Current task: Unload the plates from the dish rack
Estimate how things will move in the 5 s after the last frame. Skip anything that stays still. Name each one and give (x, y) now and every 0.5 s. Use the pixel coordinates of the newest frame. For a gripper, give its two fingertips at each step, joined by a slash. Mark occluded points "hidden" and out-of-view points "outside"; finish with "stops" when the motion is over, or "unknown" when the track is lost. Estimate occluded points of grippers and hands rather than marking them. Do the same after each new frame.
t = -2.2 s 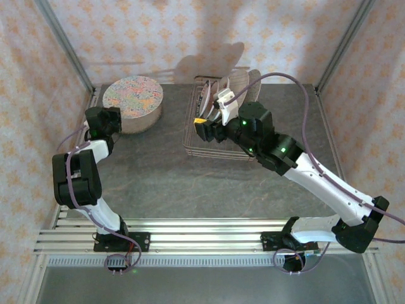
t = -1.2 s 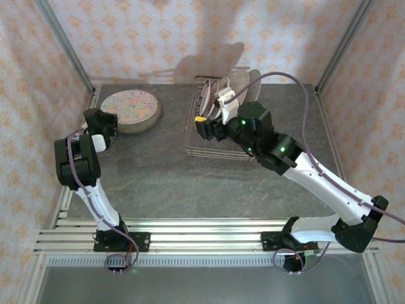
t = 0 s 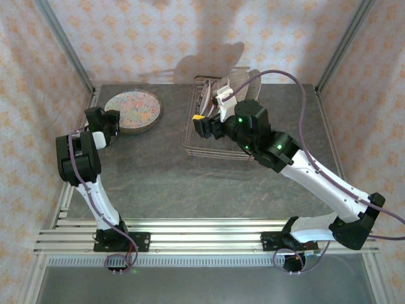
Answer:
robot's left gripper: (118, 121)/(118, 114) (118, 125)/(119, 115) (117, 129)/(119, 118) (116, 132)/(118, 120) (111, 121)/(115, 106) (165, 103)/(177, 94) (189, 111)/(206, 111) (189, 108)/(208, 110) (180, 97)/(201, 98) (176, 95)/(199, 96) (176, 96)/(200, 96)
robot's right gripper: (196, 116)/(217, 104) (197, 116)/(218, 104) (199, 115)/(220, 104) (201, 114)/(222, 104) (252, 72)/(276, 77) (267, 74)/(285, 82) (259, 85)/(270, 91) (256, 90)/(262, 93) (254, 94)/(258, 96) (257, 94)/(257, 94) (257, 90)/(258, 90)

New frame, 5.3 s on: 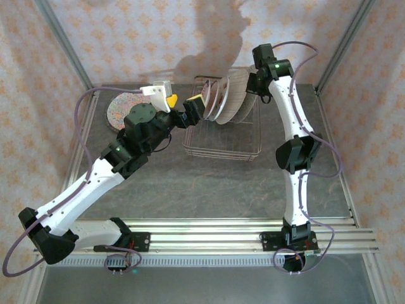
white speckled plate: (245, 94) (258, 87) (272, 81) (284, 86) (286, 99) (279, 110) (269, 116) (258, 115) (255, 113) (256, 111) (248, 103)
robot's left gripper: (176, 96)/(200, 96) (177, 96)/(200, 96) (182, 100)/(205, 99) (191, 107)/(212, 104) (205, 123)/(221, 113) (216, 134)/(227, 119) (226, 131)/(232, 118) (232, 126)/(234, 119) (233, 117)/(233, 116) (233, 115)/(233, 114) (228, 110)/(228, 109)
robot's right gripper: (257, 91)/(258, 91) (272, 82)/(273, 82) (286, 82)/(287, 83) (301, 90)/(301, 90) (302, 108)/(303, 108) (297, 125)/(298, 125) (285, 126)/(286, 127) (277, 125)/(277, 126) (273, 125)/(273, 126) (272, 120)/(276, 127) (274, 110)/(287, 124)

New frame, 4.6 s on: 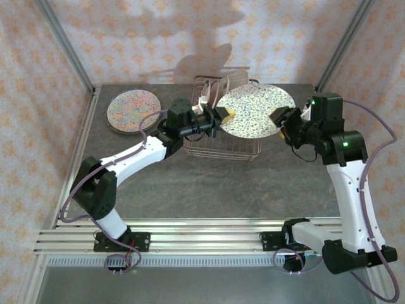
white speckled plate: (256, 111) (246, 101) (227, 90) (190, 80) (163, 90) (143, 95) (135, 97) (131, 103) (129, 106) stops
robot's left gripper: (233, 115)/(233, 114) (226, 108)/(226, 107) (207, 95)/(207, 94) (172, 91)/(172, 90) (146, 100)/(146, 99) (131, 108)/(131, 107) (125, 108)/(125, 108) (123, 114)/(123, 113) (120, 117)/(120, 116) stops
robot's right gripper: (271, 117)/(278, 128) (275, 109)/(288, 122) (274, 105)/(289, 114) (264, 101)/(280, 102) (247, 105)/(264, 101) (231, 113)/(249, 106) (220, 117)/(237, 109) stops

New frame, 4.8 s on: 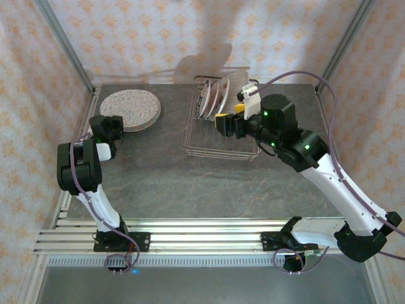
robot's left gripper: (120, 118)/(120, 118) (121, 120)/(121, 119) (122, 121)/(122, 120) (122, 119)/(122, 118) (124, 122)/(124, 117) (125, 125)/(126, 115) (125, 129)/(127, 117) (124, 131)/(127, 117) (123, 132)/(126, 117) (120, 126)/(126, 106) (153, 96)/(168, 80)
robot's right gripper: (217, 116)/(234, 108) (218, 117)/(235, 109) (218, 116)/(235, 108) (218, 116)/(236, 108) (218, 116)/(235, 109) (216, 114)/(234, 107) (216, 114)/(233, 107) (216, 114)/(234, 107) (218, 113)/(236, 107) (247, 81)/(268, 85) (247, 82)/(261, 88)

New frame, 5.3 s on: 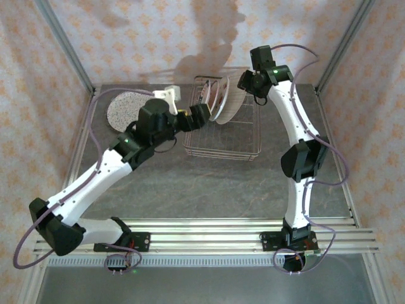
cream plaid plate: (232, 97) (232, 97) (232, 97) (234, 92) (240, 88) (256, 81) (273, 83) (273, 92) (262, 96) (255, 96) (251, 92)
robot's left gripper: (185, 111)/(206, 106) (186, 117)/(209, 117) (181, 113)/(204, 112) (180, 113)/(203, 112) (181, 113)/(204, 112) (188, 116)/(210, 114) (202, 124)/(221, 117) (229, 126)/(240, 116) (235, 117)/(238, 108) (232, 108)/(233, 106) (230, 103)/(230, 102)
robot's right gripper: (243, 85)/(254, 90) (240, 89)/(246, 91) (241, 93)/(243, 94) (244, 90)/(245, 90) (246, 87)/(247, 87) (268, 77)/(269, 77) (288, 82)/(289, 82) (289, 98)/(289, 99) (279, 102)/(280, 103) (272, 102)/(273, 103) (268, 96)/(275, 106)

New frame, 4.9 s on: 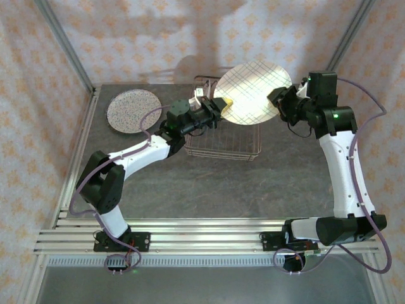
cream plaid plate: (252, 92) (244, 88) (199, 77) (163, 79) (143, 92) (130, 106) (127, 110) (129, 107) stops
robot's left gripper: (230, 103)/(231, 102) (220, 97)/(220, 97) (182, 88)/(182, 87) (146, 91)/(146, 90) (127, 111)/(127, 110) (118, 120)/(118, 119) (119, 123)/(119, 122) (121, 118)/(121, 117) (122, 117)/(122, 116) (123, 119)/(123, 117) (123, 122)/(123, 112)
robot's right gripper: (269, 98)/(274, 105) (270, 93)/(280, 104) (250, 90)/(264, 93) (224, 98)/(241, 94) (213, 98)/(236, 89) (208, 101)/(230, 91) (206, 102)/(228, 92) stops

